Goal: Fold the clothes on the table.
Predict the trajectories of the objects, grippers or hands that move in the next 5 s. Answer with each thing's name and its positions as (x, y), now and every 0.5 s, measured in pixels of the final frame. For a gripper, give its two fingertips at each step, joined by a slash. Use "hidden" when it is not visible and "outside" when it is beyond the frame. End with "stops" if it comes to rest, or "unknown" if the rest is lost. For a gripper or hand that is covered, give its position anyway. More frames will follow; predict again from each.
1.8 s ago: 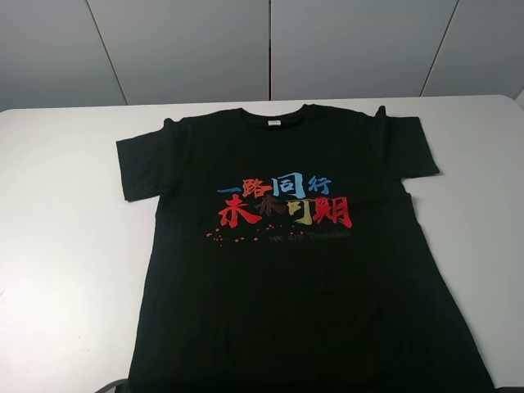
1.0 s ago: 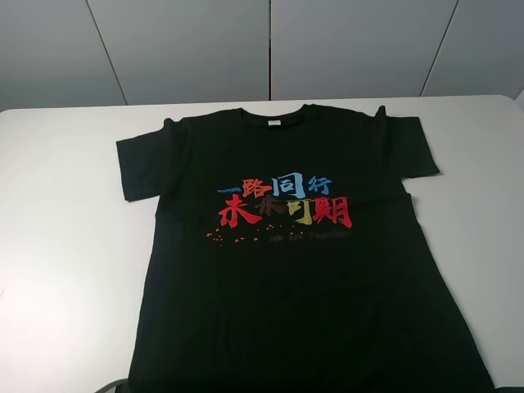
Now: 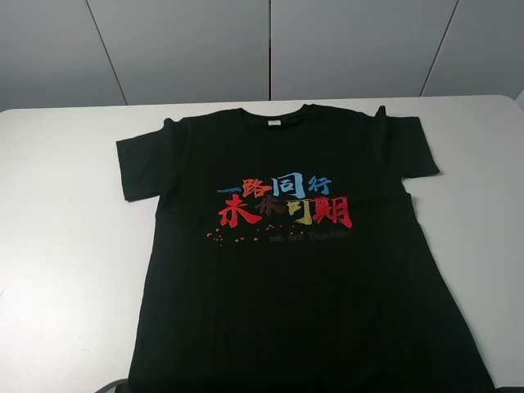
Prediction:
left gripper: outside outside outside outside (67, 143)/(76, 133) (115, 185)/(124, 176) (161, 225)/(170, 218) (170, 234)/(181, 227) (178, 242)/(190, 233) (175, 239)/(186, 232) (173, 236)/(182, 231)
right gripper: outside outside outside (508, 113)/(513, 133) (458, 114)/(464, 130) (399, 134)/(407, 144) (385, 149)/(393, 158) (383, 148)/(392, 157) (382, 146)/(390, 155) (379, 143)/(387, 152) (375, 170)/(383, 178)

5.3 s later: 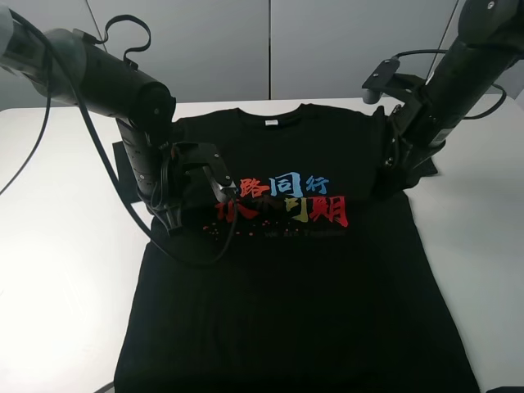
black printed T-shirt: (285, 254) (284, 254) (283, 254) (285, 254) (292, 226) (303, 176) (305, 99) (311, 80) (312, 100) (303, 138) (290, 179)
left gripper: (172, 235)/(180, 231) (172, 235)/(180, 230) (172, 234)/(180, 230) (173, 233)/(181, 229) (185, 197)/(193, 193) (205, 134)/(213, 129) (209, 59)/(218, 54) (209, 46)/(217, 41) (191, 45)/(199, 40) (160, 105)/(169, 99) (115, 182)/(125, 176)
right gripper: (372, 192)/(381, 200) (374, 215)/(385, 221) (380, 221)/(391, 225) (385, 216)/(395, 218) (392, 184)/(400, 187) (398, 131)/(407, 136) (403, 53)/(411, 57) (415, 38)/(423, 42) (458, 88)/(468, 93) (432, 118)/(441, 125) (427, 165)/(437, 173)

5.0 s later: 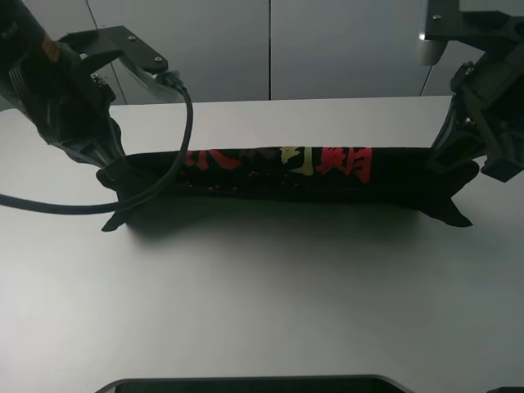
black printed T-shirt: (290, 179) (286, 182) (282, 185) (279, 190) (274, 192) stops
left gripper: (115, 182)/(125, 176) (136, 173)/(145, 167) (157, 164)/(165, 158) (156, 153)/(177, 150) (121, 155)/(164, 163) (109, 177)/(156, 180) (118, 201)/(156, 203) (119, 204)/(151, 207) (120, 204)/(150, 207) stops
right gripper: (427, 165)/(437, 173) (407, 161)/(416, 168) (386, 158)/(394, 163) (369, 157)/(388, 157) (367, 170)/(411, 162) (366, 181)/(423, 178) (362, 196)/(412, 196) (376, 203)/(427, 201) (374, 205)/(422, 206) (379, 205)/(393, 207) (378, 205)/(391, 207)

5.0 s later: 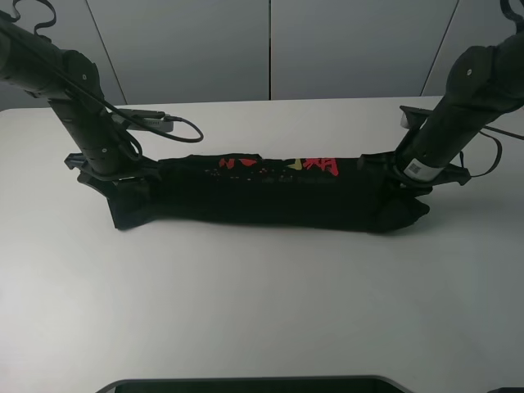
black printed T-shirt: (272, 192) (266, 178) (238, 176) (218, 181) (211, 186) (203, 191) stops
left gripper: (122, 203)/(147, 206) (123, 204)/(148, 207) (124, 204)/(148, 207) (123, 199)/(151, 202) (121, 191)/(156, 193) (120, 183)/(160, 185) (117, 113)/(160, 114) (124, 95)/(166, 93) (146, 123)/(185, 126) (147, 154)/(185, 162) (111, 178)/(149, 190)
right gripper: (378, 205)/(391, 207) (355, 149)/(366, 153) (283, 129)/(293, 135) (231, 144)/(241, 149) (210, 158)/(220, 163) (189, 172)/(200, 177) (185, 171)/(197, 178) (159, 170)/(191, 182) (255, 123)/(298, 126) (333, 90)/(384, 84) (363, 86)/(420, 73)

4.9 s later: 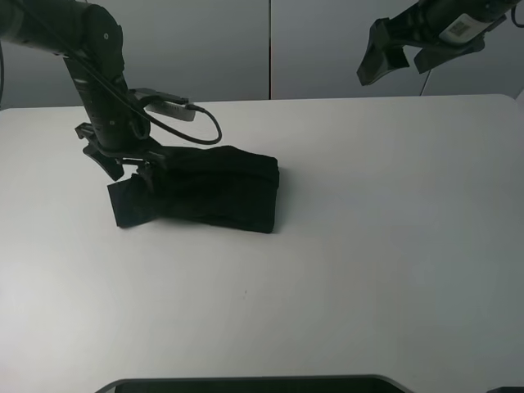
left gripper: (118, 180)/(155, 193) (74, 164)/(118, 176) (0, 69)/(64, 81) outside outside outside outside outside outside outside outside
right gripper: (362, 84)/(419, 72) (366, 92)/(424, 80) (433, 56)/(507, 35) outside outside outside outside outside outside outside outside

